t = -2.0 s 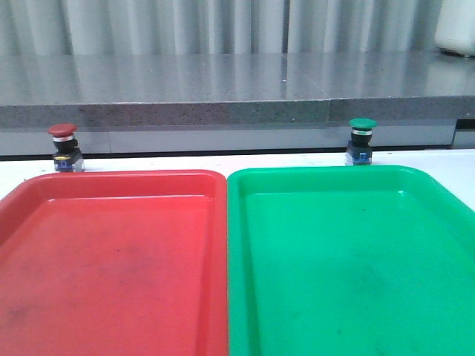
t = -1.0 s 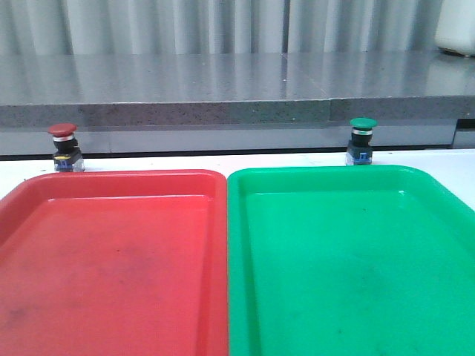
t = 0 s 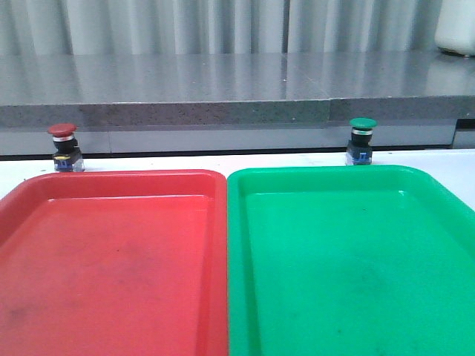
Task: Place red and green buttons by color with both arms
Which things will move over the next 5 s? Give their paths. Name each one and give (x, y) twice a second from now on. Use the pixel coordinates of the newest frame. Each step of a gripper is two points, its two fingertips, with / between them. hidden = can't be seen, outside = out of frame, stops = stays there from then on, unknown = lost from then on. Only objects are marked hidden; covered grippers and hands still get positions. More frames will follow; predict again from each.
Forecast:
red push button: (66, 148) (66, 148) (66, 148) (66, 148) (66, 148) (66, 148) (66, 148) (64, 139) (53, 102) (44, 90) (69, 165)
robot's left gripper: outside outside outside outside outside/(46, 115) (43, 136)/(83, 135) (48, 150)/(86, 150) (54, 155)/(76, 155) (34, 88)/(58, 87) (31, 84)/(58, 84) (67, 175)/(94, 176)

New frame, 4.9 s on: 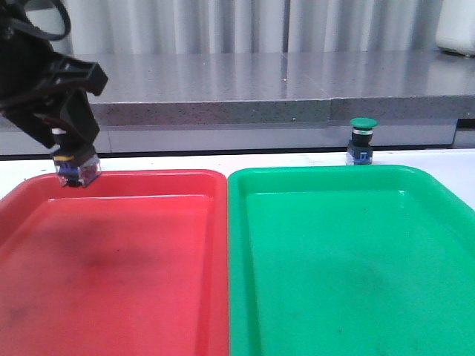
red push button: (71, 151) (62, 210) (64, 216) stops
robot's left gripper: (64, 150)/(91, 151) (57, 216)/(85, 218) (54, 223)/(91, 225) (29, 132)/(73, 131) outside outside stops
robot's right gripper: outside outside outside outside outside outside outside outside (455, 26)/outside (369, 103)/(411, 98) (336, 139)/(371, 137)

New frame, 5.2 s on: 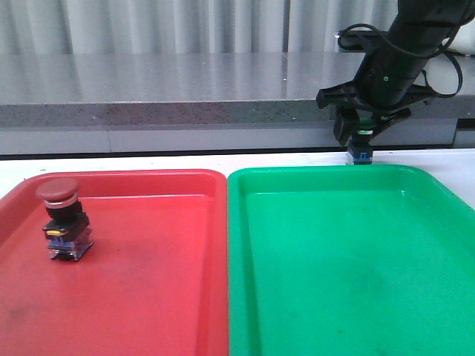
green push button: (361, 142) (365, 110) (400, 54) (392, 145) (376, 205) (374, 213) stops
robot's right gripper: (337, 139)/(365, 137) (344, 97)/(368, 96) (373, 38)/(404, 36) (362, 131)/(396, 130) (345, 196)/(377, 194) (341, 207)/(374, 205) (341, 188)/(390, 186) (446, 76)/outside outside outside outside

